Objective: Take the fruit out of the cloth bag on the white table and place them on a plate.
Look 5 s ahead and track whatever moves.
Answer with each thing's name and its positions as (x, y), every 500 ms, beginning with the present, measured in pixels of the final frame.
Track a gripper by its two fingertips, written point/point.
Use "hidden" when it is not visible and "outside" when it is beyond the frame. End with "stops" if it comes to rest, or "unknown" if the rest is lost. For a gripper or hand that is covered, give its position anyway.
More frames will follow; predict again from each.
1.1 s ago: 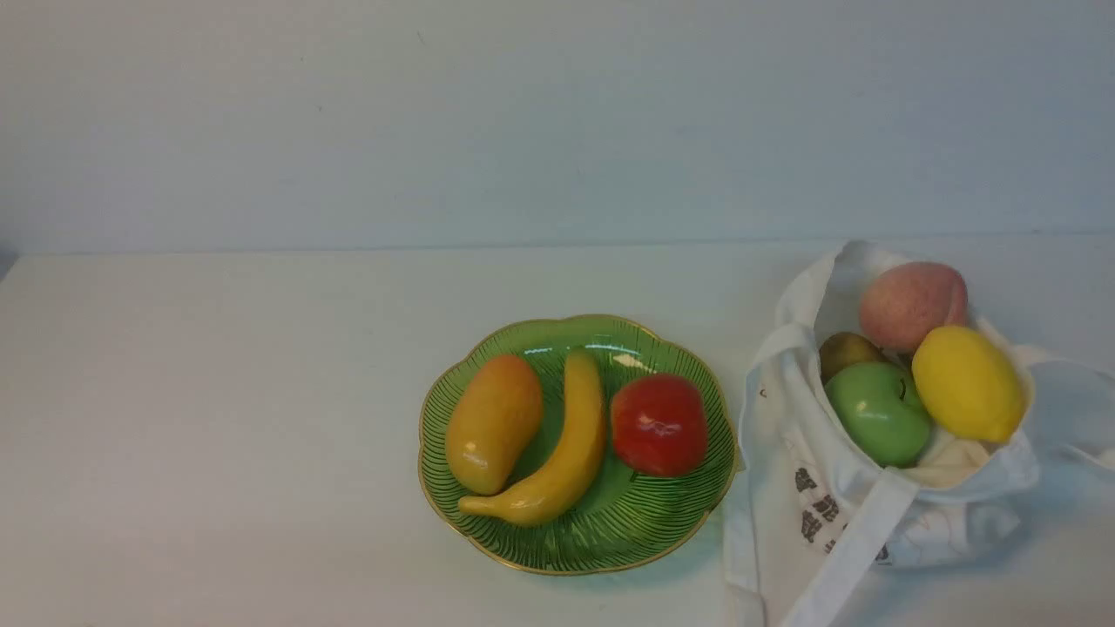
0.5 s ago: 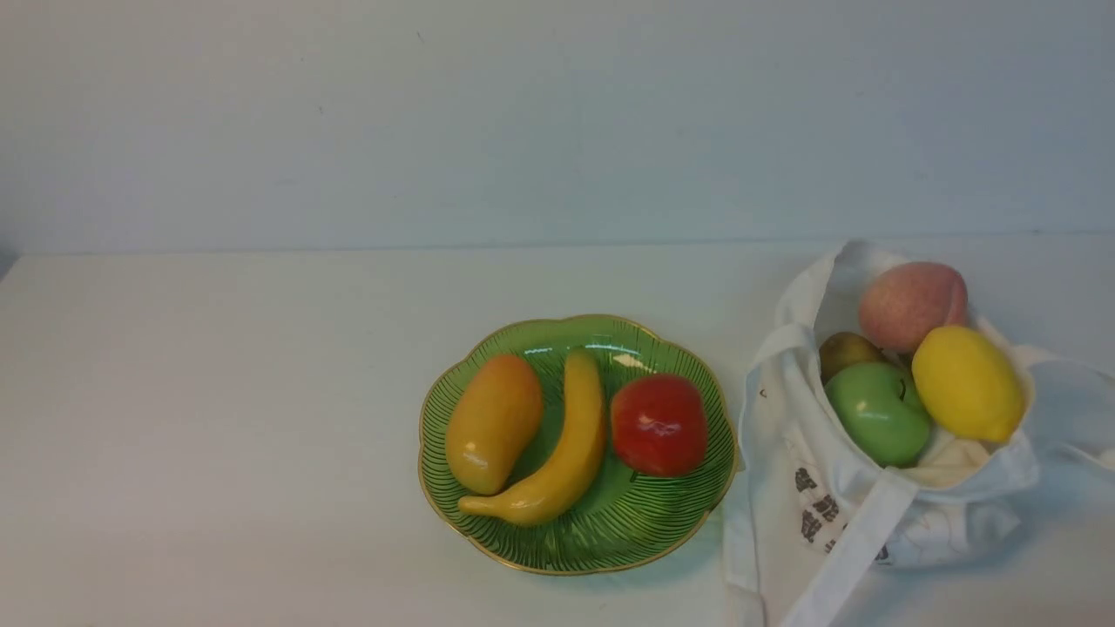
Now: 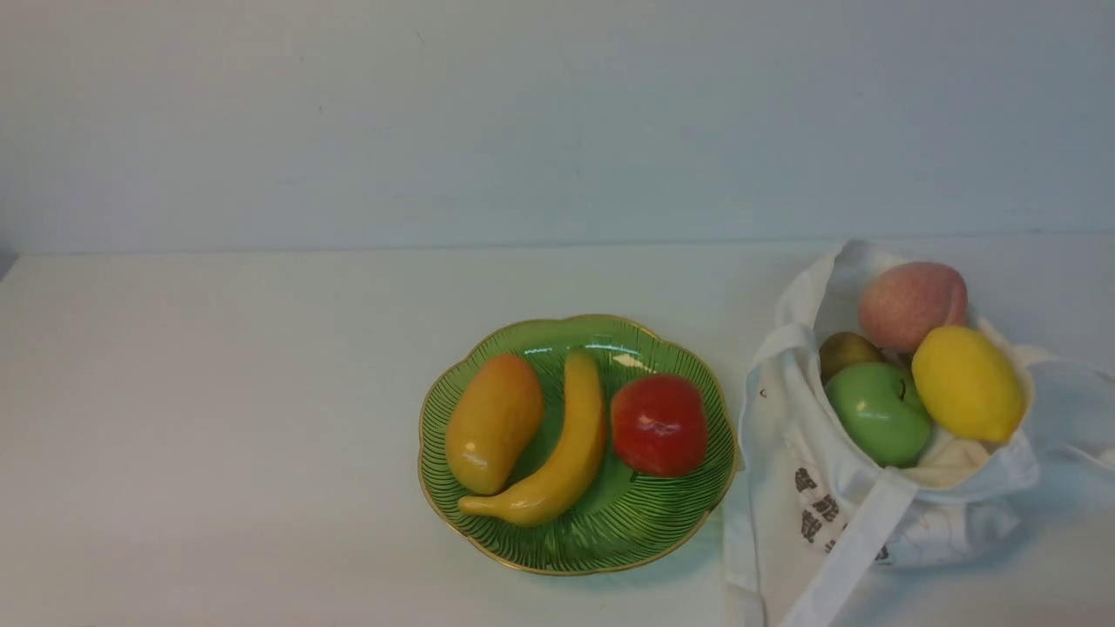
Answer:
pink peach: (913, 308) (913, 308) (913, 308) (913, 308) (913, 308) (913, 309) (915, 310) (917, 312) (929, 296) (963, 244) (815, 307)
robot's right gripper: outside outside outside outside outside (995, 261)/(1000, 261) (948, 312)/(1035, 307) (890, 270)/(976, 279) (888, 286)/(966, 292) (924, 219)/(1002, 223) (781, 229)/(855, 233)

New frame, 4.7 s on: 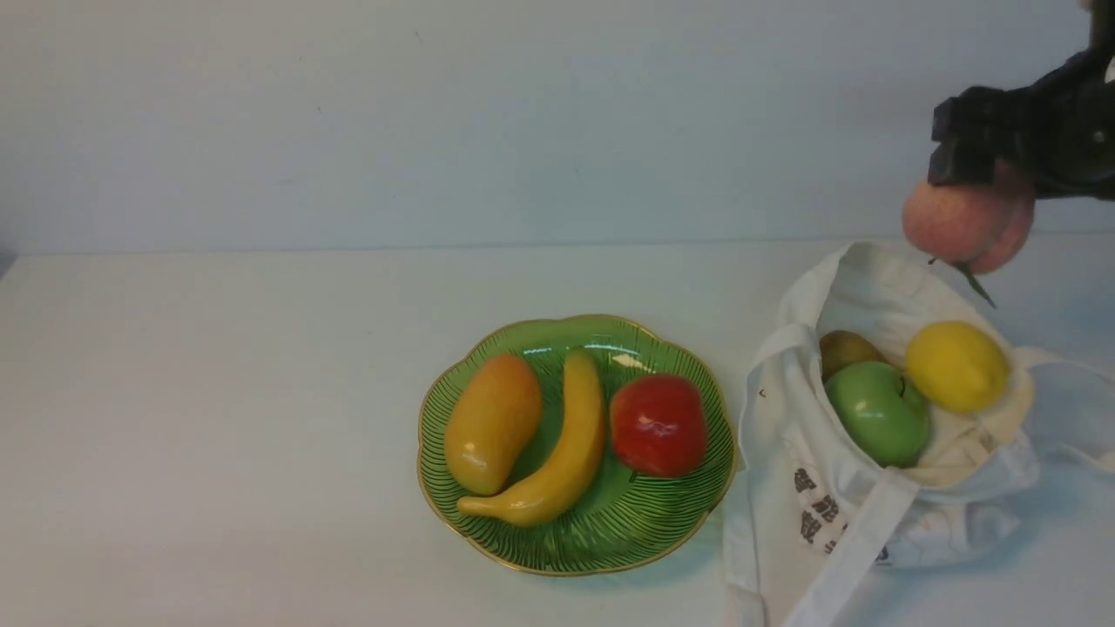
pink peach: (967, 218) (682, 385) (627, 456) (628, 479) (629, 496) stops
red apple: (659, 425) (660, 415) (655, 395) stops
robot's right gripper: (944, 171)/(1028, 180) (630, 355)/(697, 341) (568, 416)/(643, 383) (602, 305)/(658, 269) (927, 116)/(927, 116) outside (1102, 416)/(1102, 416) (1085, 470)/(1085, 470) outside outside outside

